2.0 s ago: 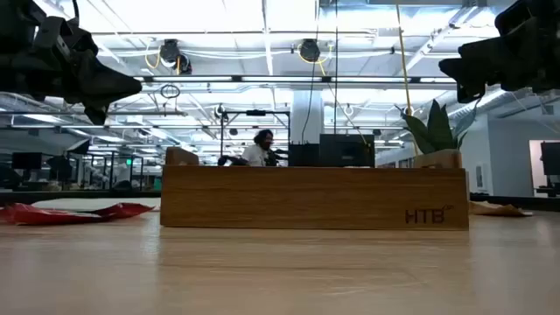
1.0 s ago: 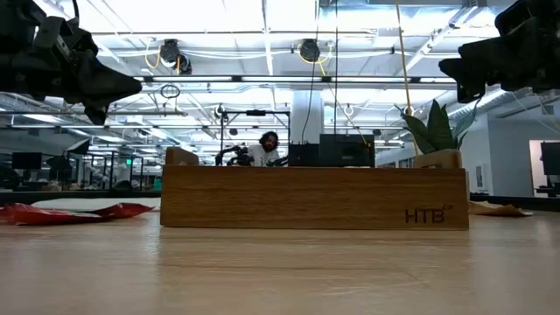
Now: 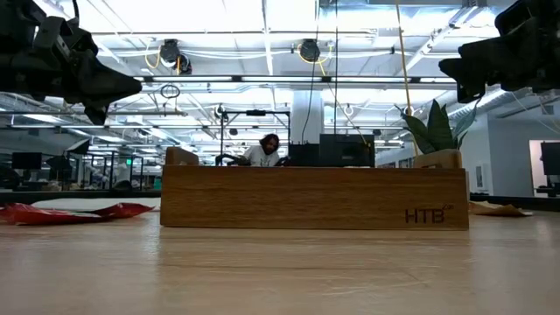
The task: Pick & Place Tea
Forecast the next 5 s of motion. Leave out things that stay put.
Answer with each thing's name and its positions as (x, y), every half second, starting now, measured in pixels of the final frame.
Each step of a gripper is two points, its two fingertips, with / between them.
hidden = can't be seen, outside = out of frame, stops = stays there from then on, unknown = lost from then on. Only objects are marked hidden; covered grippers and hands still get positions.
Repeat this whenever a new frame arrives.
brown vanilla cinnamon tea packet: (493, 209) (493, 209) (493, 209) (493, 209) (493, 209) (493, 209) (493, 209) (493, 209) (492, 209) (478, 198) (412, 142)
robot's right gripper: (456, 74)/(439, 85) (456, 74)/(439, 85) (456, 63)/(439, 73) (454, 48)/(438, 65) (449, 126)/(444, 135) (506, 210)/(500, 201) (484, 210)/(481, 200) (482, 209)/(481, 199) (509, 225)/(507, 216) (503, 214)/(503, 214) (411, 127)/(411, 127)

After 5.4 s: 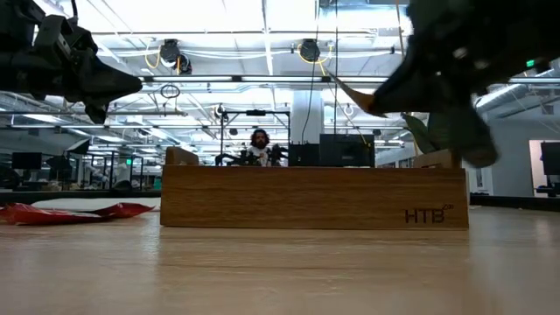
wooden tea box: (314, 195) (285, 194) stops
brown vanilla cinnamon tea packet: (359, 97) (333, 82) (305, 86) (309, 101) (312, 117) (315, 133) (301, 98) (301, 98) (303, 101) (304, 98) (306, 96)
robot's left gripper: (144, 84)/(143, 82) (145, 64)/(144, 61) (145, 65)/(144, 63) (145, 72)/(144, 70) (145, 73)/(144, 70) (145, 73)/(144, 70) (159, 63)/(158, 59) (260, 60)/(260, 30) (293, 87)/(299, 64) (281, 88)/(288, 69) (294, 97)/(300, 79)
robot's right gripper: (362, 103)/(362, 102) (340, 91)/(340, 90) (310, 100)/(310, 100) (306, 143)/(306, 143) (317, 161)/(317, 161) (322, 135)/(322, 135) (310, 109)/(310, 109) (310, 110)/(310, 110) (313, 108)/(313, 108) (314, 104)/(314, 104) (314, 101)/(314, 100)

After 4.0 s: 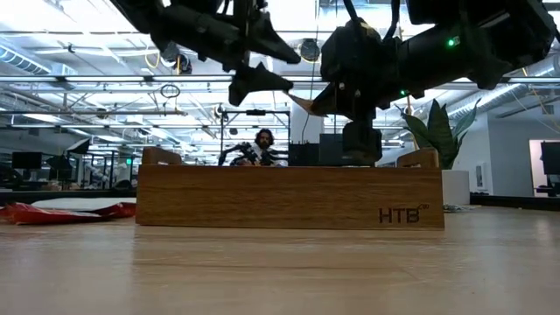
brown vanilla cinnamon tea packet: (303, 101) (304, 98) (306, 96) (304, 96) (274, 50) (283, 108) (295, 156) (288, 167) (288, 169) (285, 182) (283, 186)
robot's left gripper: (293, 87)/(299, 64) (281, 88)/(288, 69) (294, 97)/(300, 79) (298, 88)/(298, 87) (265, 36)/(265, 36) (282, 93)/(282, 93) (293, 134)/(293, 134) (288, 145)/(288, 146) (289, 145)/(287, 147) (291, 142)/(285, 147) (290, 100)/(285, 99)
robot's right gripper: (313, 108)/(313, 108) (314, 104)/(314, 104) (314, 101)/(314, 100) (311, 101)/(311, 100) (324, 63)/(329, 59) (359, 38)/(365, 37) (362, 46)/(368, 45) (363, 51)/(368, 49) stops

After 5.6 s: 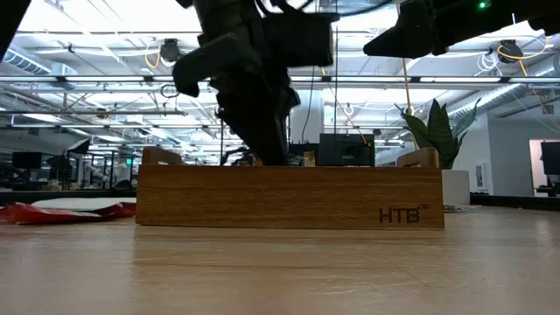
brown vanilla cinnamon tea packet: (283, 186) (283, 184) (283, 184) (279, 184) (280, 177) stops
glossy tan tea packet: (448, 208) (448, 208) (448, 208) (448, 208) (448, 208) (448, 208) (448, 208) (448, 208) (444, 208) (512, 209) (526, 207)
robot's left gripper: (280, 175)/(280, 175) (281, 196)/(281, 196) (278, 212)/(278, 212) (278, 206)/(278, 206) (284, 186)/(284, 187) (285, 185)/(285, 185) (297, 55)/(297, 54) (266, 4)/(266, 3) (266, 33)/(266, 32) (266, 32)/(266, 32) (268, 28)/(268, 27)
robot's right gripper: (363, 52)/(368, 50) (363, 53)/(368, 51) (363, 55)/(369, 53) (363, 55)/(369, 53) (363, 55)/(369, 53) (363, 56)/(369, 55) (369, 68)/(374, 67) (421, 178)/(427, 177) (427, 215)/(431, 216) (521, 213)/(522, 212) (510, 177)/(510, 177)

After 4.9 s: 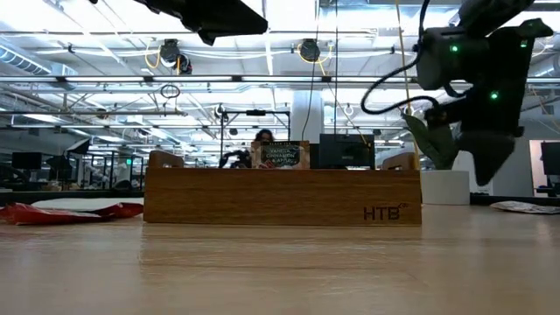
glossy tan tea packet: (526, 207) (526, 207) (538, 211) (551, 215) (558, 218) (558, 218) (558, 218) (531, 223) (531, 223) (525, 220) (522, 218)
robot's right gripper: (491, 181)/(491, 181) (529, 190)/(529, 190) (474, 210)/(474, 210) (471, 215)/(471, 215) (457, 142)/(456, 143) outside outside (514, 217)/(514, 217) outside (490, 240)/(490, 240) (442, 174)/(442, 174)

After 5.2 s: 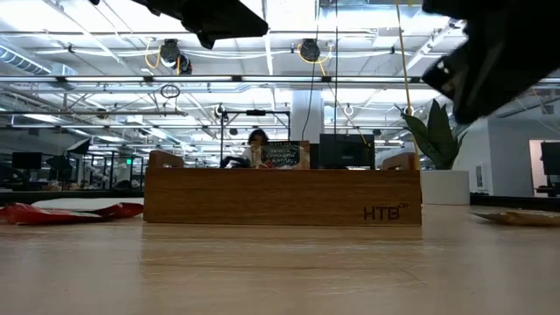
glossy tan tea packet: (522, 218) (522, 218) (522, 218) (520, 216) (517, 213) (491, 179) (422, 110) (369, 80) (359, 74) (357, 70) (337, 61)
robot's left gripper: (268, 30)/(268, 29) (268, 30)/(268, 29) (267, 33)/(267, 32) (266, 34)/(267, 33) (266, 34)/(266, 33) (267, 34)/(267, 33) (293, 72)/(295, 68) (337, 65)/(344, 39) (340, 66)/(347, 48) (344, 54)/(344, 53) (324, 44)/(324, 44)
robot's right gripper: (472, 116)/(460, 122) outside/(456, 73) outside/(515, 192) outside/(520, 221) (531, 260)/(529, 259) (462, 170)/(462, 170) (384, 96)/(384, 96) (346, 91)/(346, 91) (345, 91)/(345, 91) (339, 84)/(339, 84) (353, 61)/(354, 58)

